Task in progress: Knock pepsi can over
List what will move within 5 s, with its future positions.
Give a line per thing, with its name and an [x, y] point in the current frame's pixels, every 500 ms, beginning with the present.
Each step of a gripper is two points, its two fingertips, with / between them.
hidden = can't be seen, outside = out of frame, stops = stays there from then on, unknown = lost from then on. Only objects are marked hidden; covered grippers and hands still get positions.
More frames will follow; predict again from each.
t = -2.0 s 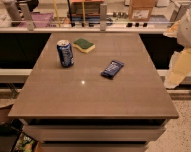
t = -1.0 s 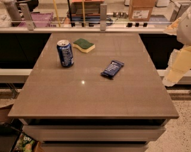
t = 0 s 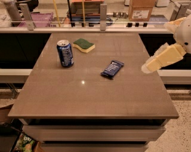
robot gripper with yellow fingers: [143, 70]/[164, 25] [133, 63]/[155, 20] [123, 56]/[146, 16] [125, 55]/[148, 14] [123, 54]/[146, 15] [116, 56]/[139, 19] [106, 58]/[128, 25] [98, 60]/[119, 29] [90, 60]/[111, 32] [83, 57]/[104, 32] [77, 55]/[97, 32]

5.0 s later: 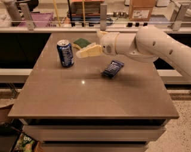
blue pepsi can: [65, 54] [65, 54] [65, 54] [65, 54] [65, 54] [65, 54] [64, 54] [66, 51] [71, 48] [74, 46] [78, 47]
robot gripper with yellow fingers: [77, 55]/[97, 32] [71, 56]/[89, 33] [65, 59]/[81, 35] [60, 59]/[75, 39] [58, 55]/[68, 44] [58, 54]/[67, 44] [57, 55]/[66, 45] [59, 52]/[68, 41] [63, 48]/[72, 38] [66, 46]/[74, 37] [69, 47]/[76, 38]

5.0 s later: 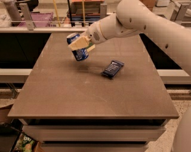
blue pepsi can: [78, 47] [77, 49] [78, 50] [77, 51] [76, 53] [75, 57] [75, 58] [74, 58] [73, 58] [73, 58] [74, 57]
robot gripper with yellow fingers: [69, 47]/[76, 38] [69, 50]/[76, 40] [69, 51]/[76, 41] [67, 53]/[74, 43] [67, 56]/[74, 45] [66, 59]/[73, 49] [66, 62]/[73, 51] [65, 62]/[72, 51] [64, 63]/[71, 52] [63, 64]/[71, 50] [61, 67]/[73, 47]

